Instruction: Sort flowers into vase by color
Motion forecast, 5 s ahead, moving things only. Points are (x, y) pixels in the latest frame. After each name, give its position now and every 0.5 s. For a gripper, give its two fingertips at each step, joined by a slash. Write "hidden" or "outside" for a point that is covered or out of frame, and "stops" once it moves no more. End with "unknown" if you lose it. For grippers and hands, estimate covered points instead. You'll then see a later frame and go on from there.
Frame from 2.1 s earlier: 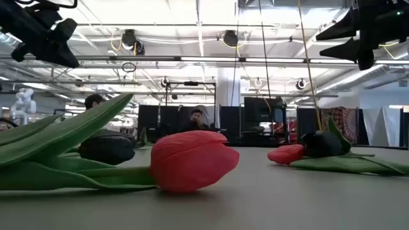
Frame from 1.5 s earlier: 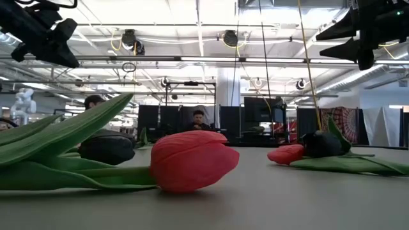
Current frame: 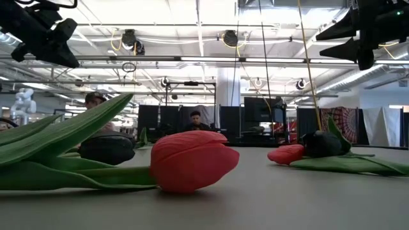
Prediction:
robot's left gripper: (77, 67)/(79, 66) (77, 67)/(79, 66) (77, 67)/(79, 66) (77, 67)/(79, 66) (77, 67)/(79, 66) (81, 67)/(84, 65) (90, 61)/(92, 57) (101, 40)/(103, 35) (114, 6)/(114, 1) outside outside
robot's right gripper: (316, 39)/(319, 53) (316, 39)/(319, 53) (316, 39)/(319, 53) (316, 39)/(319, 53) (315, 35)/(319, 52) (315, 29)/(318, 51) (313, 21)/(314, 43) (310, 4)/(307, 26) outside/(307, 9) (311, 1)/(326, 17) (316, 36)/(338, 45)

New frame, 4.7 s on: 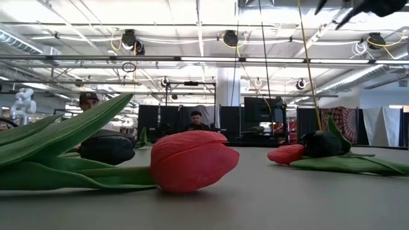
robot's right gripper: (316, 17)/(335, 30) (319, 49)/(343, 54) (317, 71)/(338, 71) (333, 95)/(354, 94) (349, 126)/(374, 126) (329, 127)/(354, 130) (324, 138)/(347, 140) (321, 149)/(345, 150) (325, 155)/(349, 155) (330, 155)/(343, 155) (336, 155)/(337, 155)

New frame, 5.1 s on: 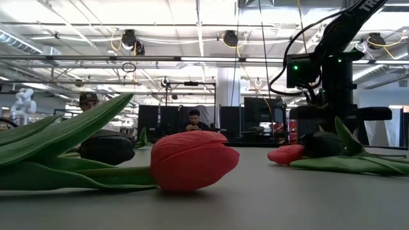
pink rose with long stem: (342, 148) (340, 146) (323, 130) (275, 79) (238, 36) (226, 17) (221, 6) (224, 5) stops
robot's right gripper: (336, 155)/(337, 155) (332, 153)/(332, 153) (302, 126)/(302, 126) (266, 77)/(266, 77) (226, 23)/(226, 23) outside outside outside outside stops

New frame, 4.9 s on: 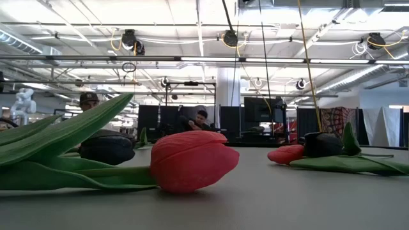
pink rose with long stem: (224, 5) (224, 5) (226, 5) (194, 5) (147, 5) hidden hidden hidden (2, 13) (2, 15) hidden

